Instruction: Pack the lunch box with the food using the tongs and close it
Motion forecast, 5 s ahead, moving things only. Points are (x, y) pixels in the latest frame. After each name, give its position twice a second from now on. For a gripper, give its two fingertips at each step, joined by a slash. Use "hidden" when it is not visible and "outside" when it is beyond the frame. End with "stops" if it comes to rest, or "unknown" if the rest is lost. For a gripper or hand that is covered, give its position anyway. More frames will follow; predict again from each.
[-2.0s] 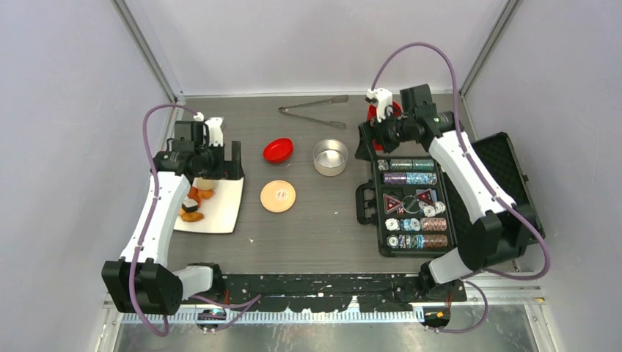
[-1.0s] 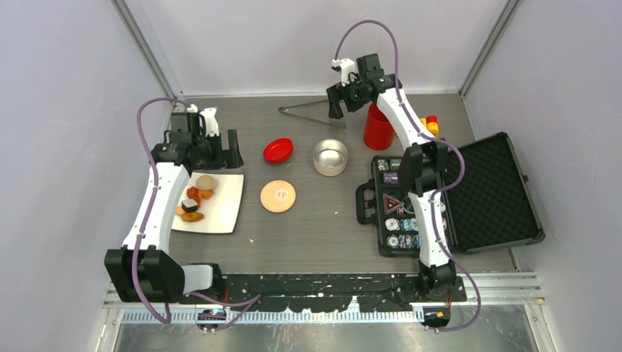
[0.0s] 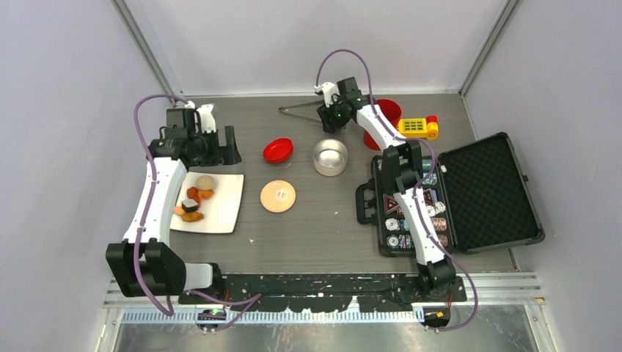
metal tongs: (314, 111) (307, 95) (300, 78) (295, 72) (289, 112) (290, 132) (292, 139) (292, 142) (286, 147) (279, 150) (243, 164)
robot's left gripper: (212, 160)/(240, 158) (211, 150)/(239, 149) (206, 138)/(235, 138) (209, 119)/(237, 131) (216, 112)/(238, 139) (248, 140)/(258, 170) (265, 145)/(272, 168) (272, 146)/(278, 167) (273, 153)/(278, 168) (263, 155)/(269, 166) (219, 166)/(231, 174)
robot's right gripper: (323, 131)/(333, 123) (325, 127)/(325, 126) (320, 119)/(320, 118) (316, 89)/(317, 88) (320, 133)/(320, 132) (315, 148)/(315, 148) (311, 154)/(311, 153) (310, 156)/(309, 156) (311, 160)/(310, 158) (312, 154)/(312, 125) (324, 135)/(335, 109)

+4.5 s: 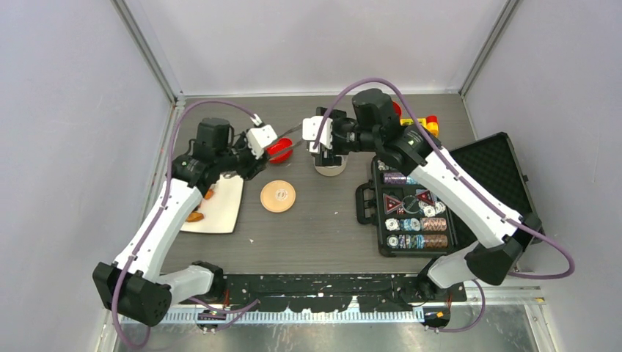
metal tongs: (274, 150) (239, 166) (204, 182) (190, 189) (185, 188) (186, 186) (189, 185) (195, 178) (240, 151) (281, 144) (304, 146)
round beige bun: (205, 182) (205, 182) (205, 182) (205, 182) (205, 182) (206, 182) (208, 180) (218, 173) (274, 142) (315, 140) (334, 150)
robot's left gripper: (260, 155)/(267, 166) (215, 169)/(227, 176) (186, 200)/(199, 205) (173, 204)/(186, 208) (165, 196)/(179, 199) (167, 194)/(180, 198) (167, 196)/(179, 201) (175, 187)/(183, 191) (226, 159)/(231, 166) (286, 152)/(288, 158) (289, 147)/(291, 154)
robot's right gripper: (312, 153)/(313, 123) (325, 135)/(336, 110) (332, 152)/(346, 133) (335, 160)/(349, 142) (338, 162)/(352, 143) (341, 162)/(355, 143) (343, 161)/(356, 142) (343, 159)/(357, 141) (356, 126)/(375, 117) (374, 109)/(396, 105) (384, 106)/(407, 103)

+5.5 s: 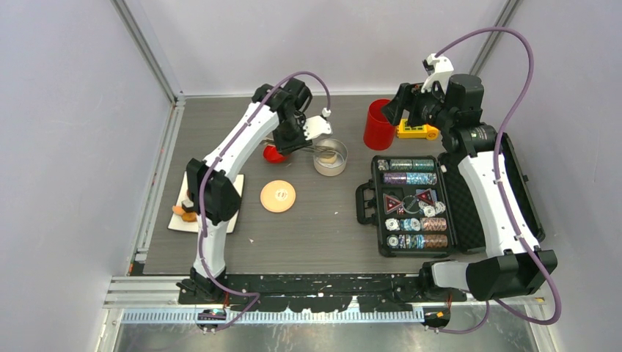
metal tongs: (302, 148) (301, 150) (301, 151) (290, 141) (255, 127) (206, 155) (192, 183) (180, 205) (178, 204) (176, 203) (174, 200)
robot's left gripper: (286, 148)/(287, 156) (285, 150)/(287, 159) (285, 150)/(287, 161) (283, 148)/(287, 160) (240, 133)/(250, 141) (187, 174)/(202, 177) (161, 214)/(178, 217) (151, 219)/(166, 225) (144, 214)/(157, 221) stops
robot's right gripper: (383, 108)/(405, 105) (383, 109)/(405, 105) (382, 110)/(404, 107) (381, 111)/(403, 107) (377, 113)/(398, 109) (363, 130)/(382, 125) (355, 139)/(371, 133) (355, 143)/(372, 136) stops

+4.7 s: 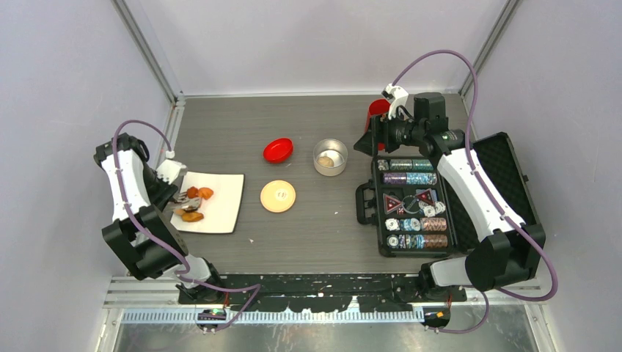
metal tongs: (175, 202) (173, 198) (184, 183) (236, 152) (295, 144) (306, 149) (308, 150) (273, 143) (211, 148) (180, 184) (185, 202)
black and white sushi piece: (191, 204) (190, 196) (206, 178) (265, 146) (324, 140) (335, 147) (336, 152) stops
robot's left gripper: (147, 215)/(157, 221) (147, 214)/(155, 219) (157, 190)/(165, 196) (228, 154)/(235, 161) (284, 148)/(289, 156) (295, 153)/(300, 160) (294, 152)/(301, 163) (263, 139)/(272, 148) (195, 158)/(208, 162) (158, 214)/(173, 216) (163, 214)/(174, 219)
robot's right gripper: (356, 146)/(372, 139) (356, 144)/(372, 137) (356, 143)/(372, 136) (368, 129)/(387, 126) (379, 122)/(399, 122) (384, 121)/(405, 121) (384, 122)/(404, 122) (381, 122)/(402, 123) (366, 130)/(385, 128) (345, 142)/(363, 138) (341, 142)/(359, 138)

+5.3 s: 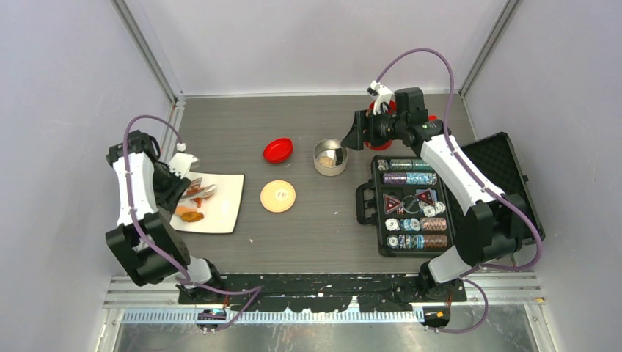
metal tongs: (188, 198) (187, 199) (189, 199) (189, 201) (190, 201) (192, 198) (205, 180) (241, 145) (295, 116) (333, 108) (359, 113)
orange fried food piece: (205, 193) (205, 193) (205, 193) (205, 193) (205, 193) (209, 190) (228, 173) (271, 136) (327, 106) (364, 97) (390, 100)
robot's left gripper: (163, 205)/(173, 212) (162, 203)/(171, 211) (166, 205)/(175, 213) (163, 206)/(172, 215) (166, 205)/(174, 213) (172, 203)/(179, 210) (183, 190)/(190, 196) (225, 153)/(232, 160) (288, 123)/(293, 131) (331, 115)/(336, 124) (346, 117)/(351, 126)
robot's right gripper: (342, 144)/(360, 139) (344, 144)/(362, 138) (345, 144)/(362, 138) (345, 145)/(362, 138) (345, 145)/(362, 139) (345, 144)/(363, 138) (345, 141)/(363, 135) (353, 125)/(372, 120) (392, 94)/(413, 99) (416, 89)/(435, 101) (421, 89)/(439, 102)

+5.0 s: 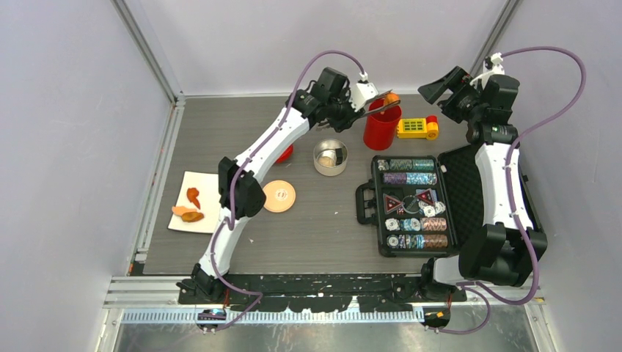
metal tongs: (360, 113) (357, 111) (346, 106) (317, 100) (258, 129) (200, 173) (179, 196) (178, 201) (178, 200) (179, 197) (183, 196)
robot's left gripper: (346, 117)/(351, 126) (346, 116)/(352, 128) (343, 117)/(350, 128) (305, 110)/(314, 117) (231, 133)/(243, 136) (173, 185)/(188, 186) (166, 212)/(180, 213) (166, 215)/(179, 216) (168, 213)/(181, 215) (169, 210)/(182, 210) (170, 206)/(184, 207)
robot's right gripper: (421, 89)/(439, 102) (419, 91)/(437, 103) (417, 93)/(434, 105) (411, 94)/(427, 107) (384, 102)/(402, 109) (371, 109)/(389, 114) (367, 111)/(385, 115) stops

